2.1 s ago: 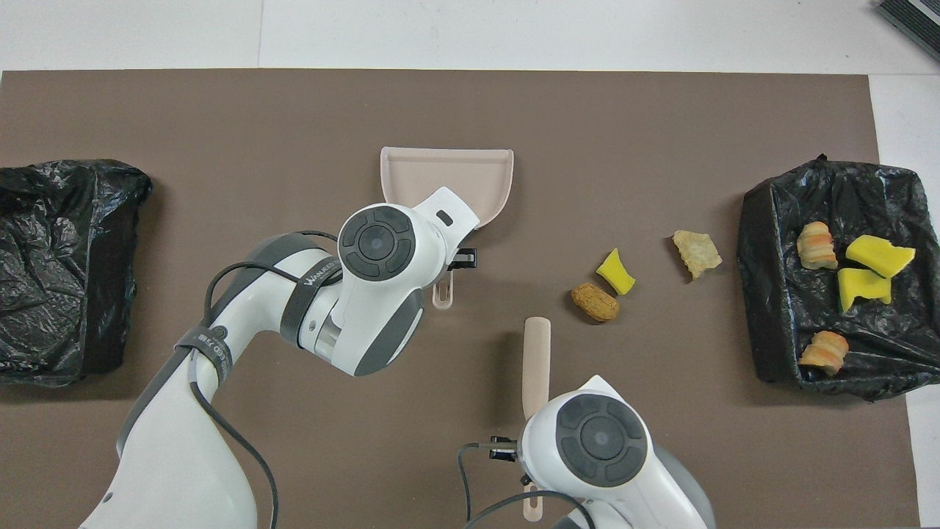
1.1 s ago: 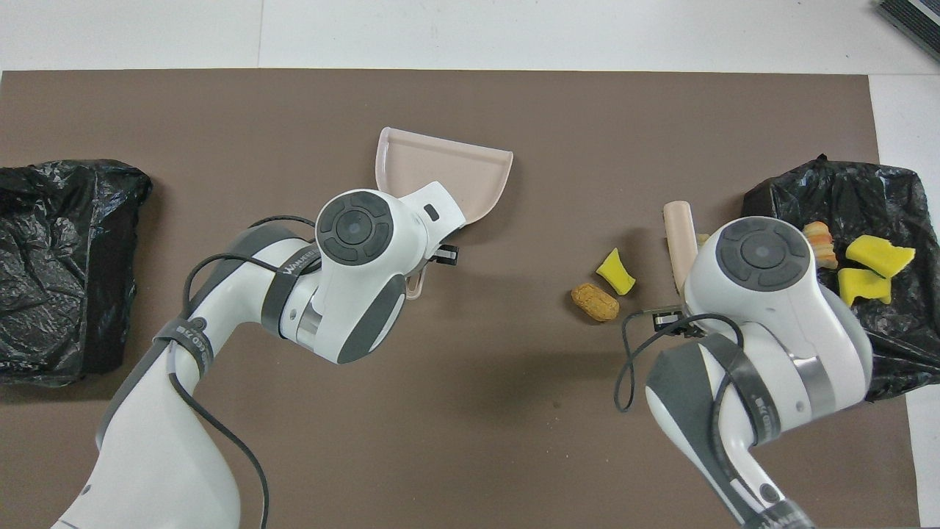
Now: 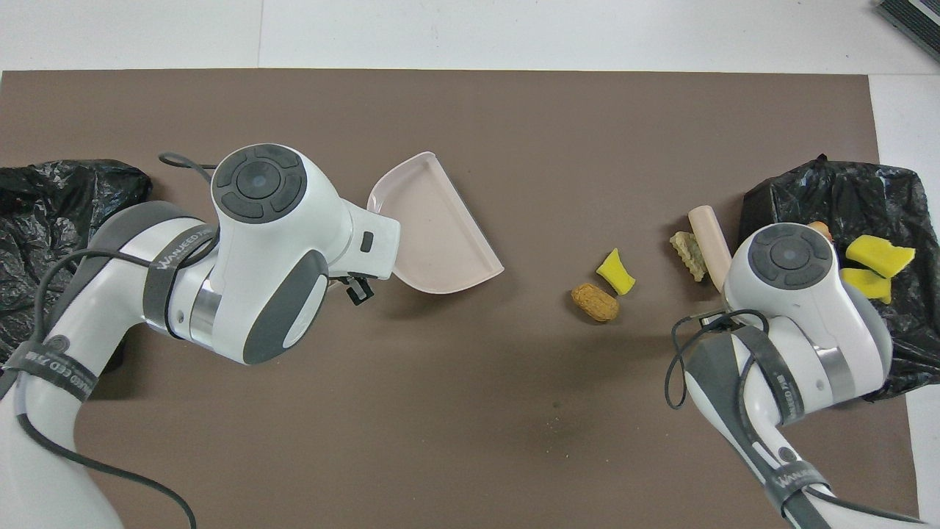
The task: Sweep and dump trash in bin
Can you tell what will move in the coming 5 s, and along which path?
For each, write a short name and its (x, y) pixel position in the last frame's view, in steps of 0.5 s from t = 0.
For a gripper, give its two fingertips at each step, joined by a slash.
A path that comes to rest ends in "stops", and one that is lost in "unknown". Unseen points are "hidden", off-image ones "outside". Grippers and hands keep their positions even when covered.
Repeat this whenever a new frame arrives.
pale pink dustpan: (423, 235) (420, 274) (420, 279) (420, 276) (421, 273) (421, 271) (420, 270) (420, 267) (421, 267) (423, 265) (430, 271)
beige hand brush: (730, 289) (675, 303) (645, 309) (644, 312) (642, 328) (628, 331) (576, 336) (507, 344) (469, 345) (484, 345) (507, 376)
yellow sponge scrap: (615, 272) (615, 272) (588, 280) (574, 287) (574, 287) (564, 287) (514, 284) (441, 274) (402, 266) (402, 261) (409, 265)
brown nugget: (593, 301) (593, 301) (589, 306) (582, 313) (582, 313) (581, 313) (538, 313) (474, 308) (428, 309) stops
pale bread chunk: (690, 254) (642, 266) (611, 272) (603, 273) (602, 273) (592, 270) (547, 267) (483, 266) (446, 263) (442, 264) (446, 273)
robot's left gripper: (355, 276)/(344, 259) (344, 302)/(338, 284) (347, 306)/(342, 288) (347, 303)/(342, 285) (348, 301)/(343, 283) (348, 299)/(343, 282) (347, 299)/(341, 281) (348, 297)/(342, 279) (347, 294)/(342, 277) (350, 289)/(346, 271) (351, 288)/(349, 269)
robot's right gripper: (745, 319)/(730, 323) (686, 335)/(671, 337) (647, 345)/(633, 347) (669, 343)/(654, 343) (658, 367)/(643, 367) (640, 368)/(625, 368) (583, 372)/(568, 371) (505, 382)/(490, 380) (452, 381)/(438, 378) (495, 385)/(480, 382) (526, 417)/(509, 416)

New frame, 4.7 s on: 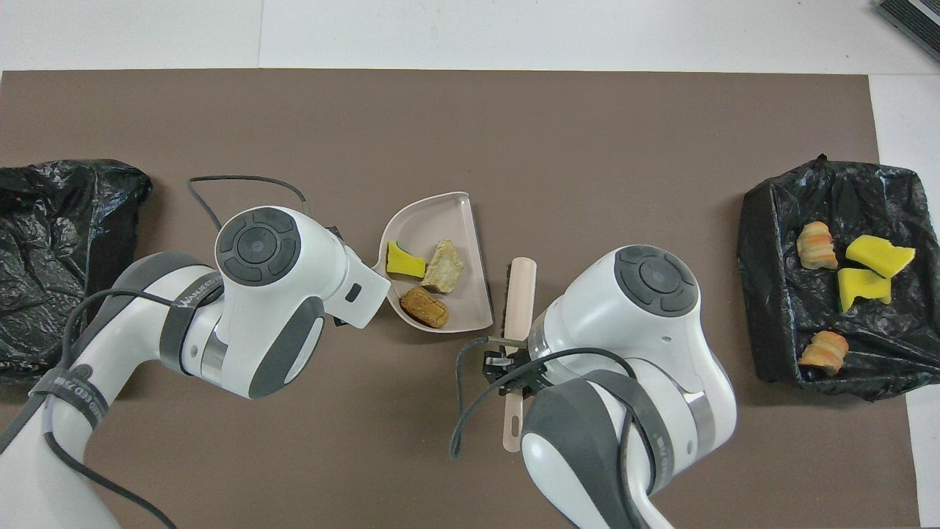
pale pink dustpan: (427, 266) (432, 274) (435, 281) (368, 269) (296, 256) (201, 258) (93, 263) (43, 275) hidden hidden hidden
beige hand brush: (517, 350) (501, 391) (489, 420) (464, 441) (438, 463) (444, 466) (451, 469) stops
yellow sponge scrap: (405, 262) (411, 268) (416, 272) (349, 258) (277, 244) (180, 247) (73, 251) (23, 266) hidden hidden hidden
brown nugget: (425, 307) (425, 316) (426, 323) (360, 313) (287, 301) (192, 308) (86, 317) (35, 331) hidden hidden (4, 313)
pale bread chunk: (444, 266) (448, 277) (451, 285) (386, 271) (315, 257) (222, 260) (118, 264) (70, 278) hidden hidden hidden
robot's left gripper: (351, 288)/(348, 270) (353, 290)/(352, 271) (348, 288)/(348, 270) (267, 267)/(268, 247) (188, 262)/(190, 242) (85, 270)/(87, 248) outside outside outside outside outside
robot's right gripper: (520, 392)/(504, 389) (517, 440)/(500, 441) (485, 485)/(468, 487) (461, 502)/(444, 503) (446, 500)/(430, 501) (462, 496)/(407, 499) (486, 452)/(422, 453) (557, 374)/(488, 384) (698, 286)/(628, 307) (828, 257)/(755, 271) (898, 264)/(823, 265)

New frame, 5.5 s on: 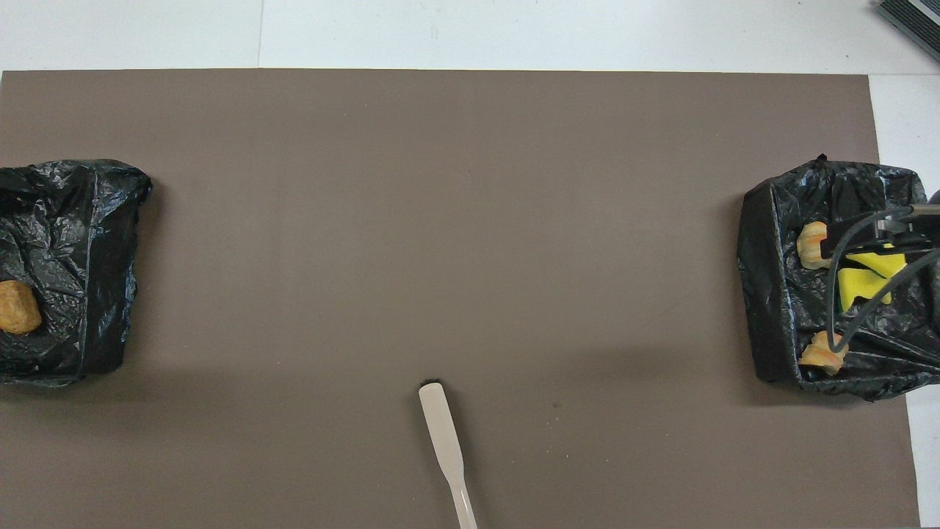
pale pink dustpan: hidden hidden hidden hidden hidden hidden hidden (29, 266) (215, 263) (348, 247) (383, 215)
yellow sponge scrap: hidden hidden hidden (9, 282) (27, 277) (31, 276) hidden hidden hidden hidden hidden
robot's left gripper: outside outside outside outside outside outside outside outside (124, 288)/(119, 263) (271, 290)/(259, 269) (346, 283)/(327, 273)

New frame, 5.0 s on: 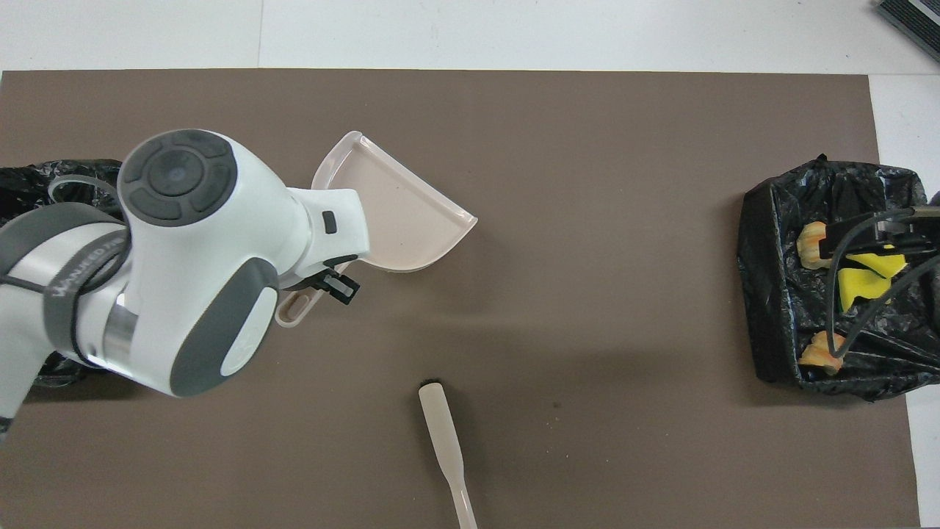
pale pink dustpan: (380, 216) (422, 207) (433, 219) (446, 219) stops
robot's left gripper: (340, 282)/(321, 272) (408, 273)/(389, 270) (439, 273)/(420, 273) (450, 276)/(432, 277) (451, 273)/(417, 274) (380, 230)/(324, 230) (274, 215)/(213, 218) (154, 230)/(82, 237) (97, 276)/(8, 281) (79, 290)/outside (80, 288)/outside

